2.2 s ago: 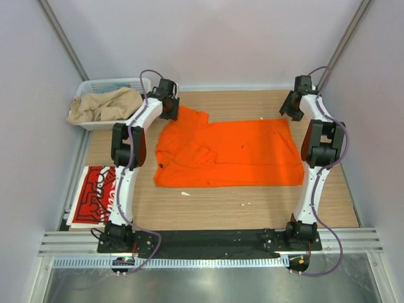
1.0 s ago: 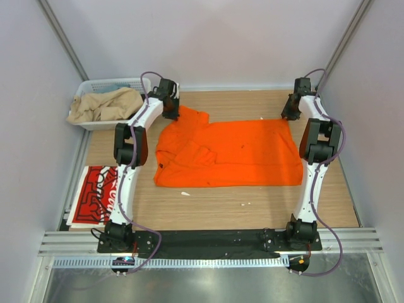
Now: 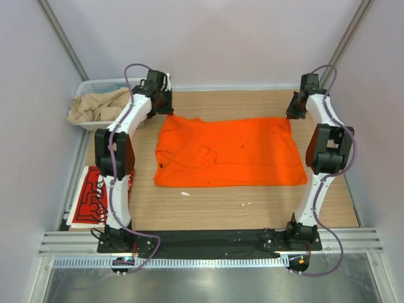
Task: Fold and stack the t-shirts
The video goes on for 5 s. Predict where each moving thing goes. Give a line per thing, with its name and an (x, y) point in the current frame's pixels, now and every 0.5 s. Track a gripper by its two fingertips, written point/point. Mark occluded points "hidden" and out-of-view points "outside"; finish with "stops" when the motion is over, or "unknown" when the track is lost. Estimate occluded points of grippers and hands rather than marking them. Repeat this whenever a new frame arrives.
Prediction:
orange t-shirt: (229, 153) (229, 158) (230, 162) (230, 164) (230, 165) (229, 166) (229, 166) (230, 166) (231, 165) (234, 165) (230, 164)
robot's left gripper: (173, 113)/(173, 113) (169, 128)/(169, 128) (166, 141)/(166, 141) (167, 150)/(167, 150) (166, 152)/(166, 152) (161, 158)/(164, 158) (165, 150)/(170, 149) (173, 151)/(177, 150) (173, 160)/(176, 159) (171, 159)/(177, 157) (171, 164)/(176, 162)
robot's right gripper: (288, 118)/(288, 118) (296, 131)/(296, 131) (298, 143)/(298, 143) (302, 150)/(302, 150) (302, 154)/(302, 154) (300, 160)/(306, 163) (290, 145)/(297, 149) (286, 147)/(290, 149) (291, 148)/(293, 149) (275, 143)/(284, 146) (266, 155)/(275, 159)

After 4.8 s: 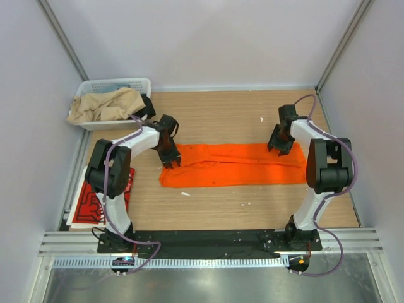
orange t-shirt: (234, 165) (222, 163) (216, 169) (216, 169) (217, 170) (219, 172) (219, 170) (215, 161) (214, 160) stops
robot's left gripper: (173, 167)/(178, 165) (169, 142)/(175, 142) (173, 133)/(181, 133) (209, 157)/(212, 157) (197, 165)/(200, 165) (187, 158)/(199, 156) (194, 147)/(205, 146) (204, 130)/(216, 133) (195, 122)/(206, 123) (181, 190)/(194, 189) (181, 181)/(194, 178)
robot's right gripper: (270, 151)/(279, 154) (249, 168)/(257, 171) (248, 172)/(257, 175) (239, 181)/(242, 182) (243, 190)/(246, 191) (241, 179)/(251, 182) (244, 182)/(255, 184) (224, 189)/(234, 195) (236, 182)/(248, 184) (248, 192)/(258, 194) (239, 207)/(244, 208)

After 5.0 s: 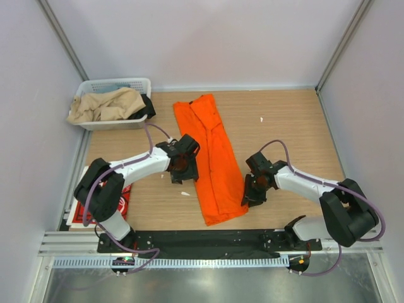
robot's left gripper: (183, 182)/(195, 179) (181, 203)/(193, 199) (192, 215)/(202, 211) (193, 219)/(203, 215) (194, 220)/(204, 216) (195, 221)/(205, 217) (179, 207)/(192, 203) (185, 144)/(195, 141) (182, 133)/(189, 131) (185, 115)/(193, 113) (181, 117)/(191, 114)
robot's right gripper: (242, 205)/(247, 206) (240, 204)/(252, 206) (245, 205)/(254, 206) (242, 207)/(251, 208) (248, 209)/(249, 209) (253, 214)/(253, 214) (238, 216)/(238, 216) (236, 199)/(244, 199) (229, 161)/(236, 161) (218, 174)/(225, 175) (215, 183)/(221, 184)

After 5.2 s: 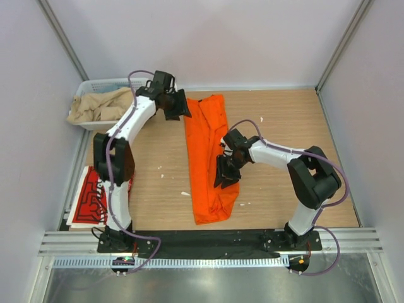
robot's left gripper: (182, 119)/(192, 116) (189, 175)/(198, 173) (195, 177)/(204, 175) (202, 190)/(207, 189) (199, 202)/(203, 201) (200, 202)/(204, 201) (201, 201)/(205, 200) (205, 191)/(212, 190) (215, 192)/(219, 191) (216, 195)/(219, 194) (216, 196)/(219, 195)
robot's right gripper: (215, 187)/(221, 188) (217, 197)/(222, 198) (236, 207)/(242, 208) (224, 201)/(230, 201) (226, 208)/(229, 208) (246, 209)/(251, 209) (240, 209)/(247, 209) (234, 182)/(247, 183) (216, 138)/(223, 140) (211, 132)/(217, 135) (207, 129)/(210, 131)

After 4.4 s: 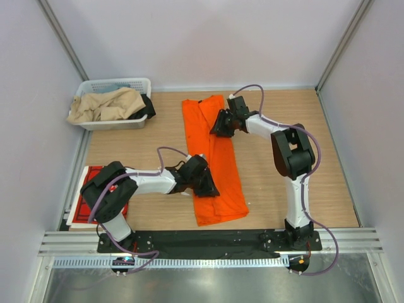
robot's left gripper: (215, 195)/(219, 194) (216, 196)/(219, 195) (216, 196)/(220, 195) (215, 197)/(218, 196) (216, 197)/(218, 196) (215, 198)/(218, 197) (212, 194)/(218, 191) (192, 193)/(200, 190) (184, 221)/(193, 215) (191, 226)/(201, 219) (196, 227)/(204, 219)
robot's right gripper: (211, 133)/(217, 135) (207, 130)/(211, 132) (202, 128)/(205, 132) (200, 128)/(206, 133) (202, 131)/(208, 135) (202, 128)/(205, 132) (205, 132)/(212, 137) (234, 155)/(244, 157) (246, 203)/(256, 208) (244, 208)/(254, 212) (240, 209)/(250, 213)

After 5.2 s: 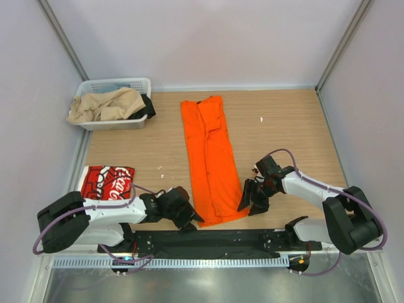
orange t-shirt: (213, 162) (213, 162) (210, 158) (208, 142) (208, 136) (208, 135) (208, 135) (208, 134) (208, 130) stops
robot's left gripper: (196, 226)/(202, 220) (201, 222)/(201, 222) (198, 210)/(198, 210) (189, 161)/(189, 161) (190, 140)/(190, 140) (188, 141)/(189, 140) (189, 136)/(191, 134) (204, 150)/(205, 149) (200, 127)/(201, 126) (195, 127)/(198, 125) (212, 159)/(214, 158)
robot's right gripper: (238, 210)/(248, 214) (240, 212)/(245, 214) (237, 209)/(237, 209) (227, 156)/(227, 156) (227, 136)/(227, 136) (224, 136)/(225, 137) (223, 136)/(230, 139) (215, 143)/(215, 143) (213, 122)/(213, 122) (221, 123)/(223, 124) (221, 133)/(222, 134)

